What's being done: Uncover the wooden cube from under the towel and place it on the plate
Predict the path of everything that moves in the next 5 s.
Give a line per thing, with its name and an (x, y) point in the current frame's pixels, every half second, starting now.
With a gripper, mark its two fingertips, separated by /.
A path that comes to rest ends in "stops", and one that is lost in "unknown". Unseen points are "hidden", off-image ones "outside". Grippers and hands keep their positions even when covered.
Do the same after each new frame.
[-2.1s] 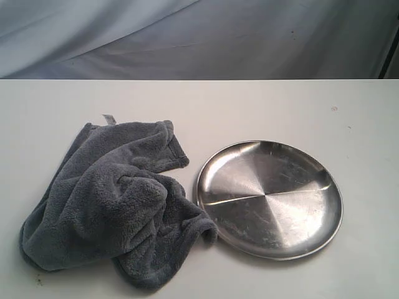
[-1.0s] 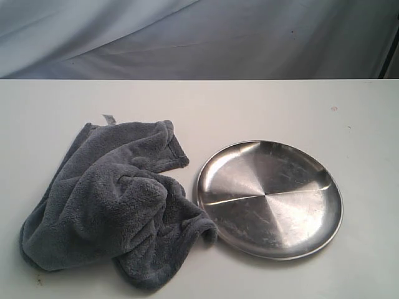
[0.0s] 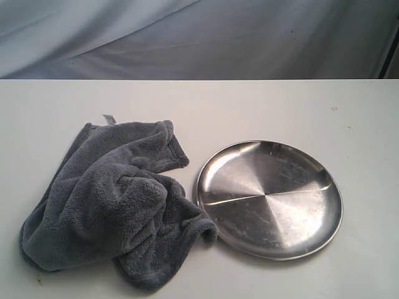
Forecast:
robot's right gripper: outside outside outside outside (326, 177)/(326, 177) (211, 157)/(211, 157) (148, 190)/(148, 190) (147, 209)/(147, 209) (190, 149)/(190, 149) (149, 121)/(149, 121) (73, 146)/(73, 146)

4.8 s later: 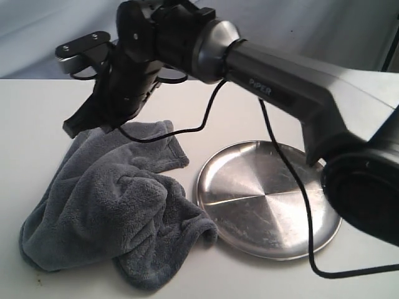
robot's right gripper: (102, 126)/(102, 126) (38, 193)/(38, 193) (118, 265)/(118, 265) (214, 156)/(214, 156) (170, 128)/(170, 128) (87, 154)/(87, 154) (33, 220)/(33, 220) (46, 277)/(46, 277) (159, 241)/(159, 241) (192, 141)/(192, 141) (76, 151)/(76, 151)

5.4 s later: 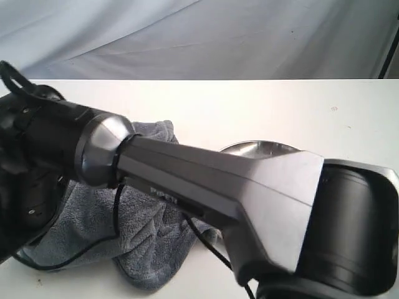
grey towel: (114, 203) (114, 203) (114, 203) (114, 203) (114, 203) (114, 203) (114, 203) (120, 207) (116, 197) (115, 163) (135, 134)
robot's right gripper: (26, 239)/(26, 239) (24, 275)/(24, 275) (103, 276)/(103, 276) (141, 158)/(141, 158) (100, 152)/(120, 143) (69, 192)/(112, 159) (77, 219)/(114, 181) (92, 205)/(104, 193) (73, 161)/(78, 156) (74, 75)/(79, 71) outside

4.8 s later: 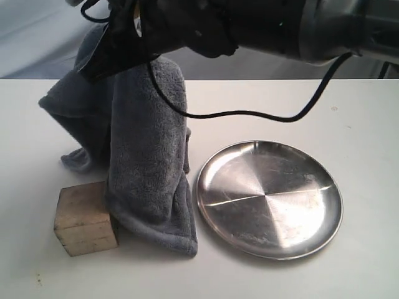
grey towel: (131, 140) (142, 125) (144, 151) stops
robot's right gripper: (111, 40)/(116, 36) (119, 50)/(124, 47) (130, 121)/(134, 119) (108, 124)/(140, 105) (63, 115)/(106, 88) (42, 148)/(95, 127) (35, 181)/(106, 168) (33, 206)/(108, 190) (44, 222)/(114, 204) (48, 222)/(108, 206) (44, 217)/(104, 202)

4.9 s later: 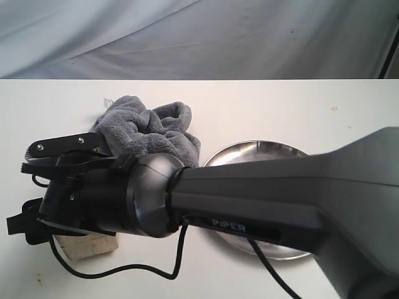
wooden cube: (86, 222) (95, 226) (105, 210) (115, 195) (198, 170) (256, 163) (257, 168) (254, 173) (255, 177) (257, 182) (256, 187)
robot's right gripper: (47, 221)/(106, 206) (56, 219)/(113, 195) (61, 213)/(117, 185) (71, 198)/(130, 170) (144, 154)/(205, 132) (228, 142)/(283, 134) (229, 142)/(277, 138) (227, 156)/(270, 148) (230, 165)/(271, 153) (233, 177)/(274, 165) (237, 187)/(278, 175)

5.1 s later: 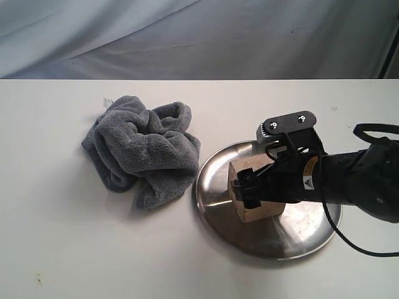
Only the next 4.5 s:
robot's right gripper: (233, 184)/(276, 171) (226, 140)/(277, 127) (306, 99)/(328, 96) outside outside outside outside outside outside outside

